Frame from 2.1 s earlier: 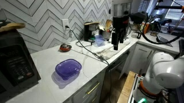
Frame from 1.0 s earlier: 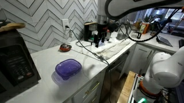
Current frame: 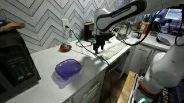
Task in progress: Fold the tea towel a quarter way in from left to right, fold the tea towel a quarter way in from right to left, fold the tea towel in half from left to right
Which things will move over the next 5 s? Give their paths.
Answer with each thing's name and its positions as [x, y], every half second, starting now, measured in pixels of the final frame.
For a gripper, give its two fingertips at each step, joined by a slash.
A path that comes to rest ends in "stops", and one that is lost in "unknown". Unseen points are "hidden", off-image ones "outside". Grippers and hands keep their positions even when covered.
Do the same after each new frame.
white striped tea towel: [113, 50] [113, 50] [113, 50] [113, 50] [113, 50] [114, 48] [115, 47] [116, 47] [116, 47] [117, 46] [118, 46]
gripper: [102, 50]/[97, 53] [102, 50]/[97, 53] [103, 52]/[99, 55] [103, 54]/[99, 57] [101, 55]/[100, 57] [103, 52]/[103, 52] [108, 45]/[108, 45] [109, 45]/[108, 45] [112, 45]/[111, 46] [115, 45]/[115, 46] [116, 45]/[116, 45]

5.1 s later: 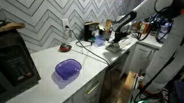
gripper: [116, 45]/[116, 45] [119, 43]/[117, 44] [123, 38]/[118, 40] [125, 36]/[119, 38] [124, 37]/[119, 39] [125, 39]/[120, 40] [127, 40]/[122, 41] [127, 39]/[123, 41] [126, 40]/[122, 41] [128, 40]/[124, 42] [126, 41]/[124, 43]

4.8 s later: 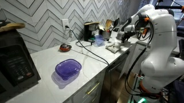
gripper: [127, 41]/[123, 43] [126, 41]/[125, 42] [129, 37]/[128, 37] [128, 38]/[127, 38] [124, 40]/[124, 40] [121, 40]/[119, 41] [122, 37]/[118, 40] [122, 38]/[118, 41] [120, 40]/[116, 43] [114, 43]/[109, 45] [112, 44]/[107, 47]

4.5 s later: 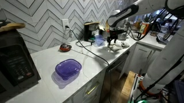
white striped tea towel: [118, 46] [118, 46] [118, 46] [118, 46] [119, 45] [119, 43] [119, 43] [119, 43] [120, 43] [120, 42] [121, 40]
gripper: [115, 43]/[110, 45] [112, 44]/[107, 46] [112, 45]/[107, 48] [112, 47]/[110, 48] [114, 46]/[114, 46] [117, 40]/[117, 40] [117, 38]/[117, 39] [117, 38]/[117, 39] [120, 39]/[119, 39] [121, 39]/[121, 39] [121, 35]/[121, 35]

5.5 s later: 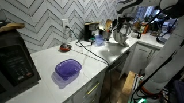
white striped tea towel: [120, 38] [116, 39] [116, 41] [116, 42] [116, 43] stops
gripper: [119, 32]/[118, 32] [114, 33]/[114, 33] [117, 36]/[117, 36] [118, 39]/[118, 39] [117, 41]/[117, 41] [119, 41]/[119, 41] [120, 41]/[119, 42] [122, 39]/[120, 41] [124, 36]/[121, 38] [127, 34]/[124, 35] [131, 28]/[127, 29]

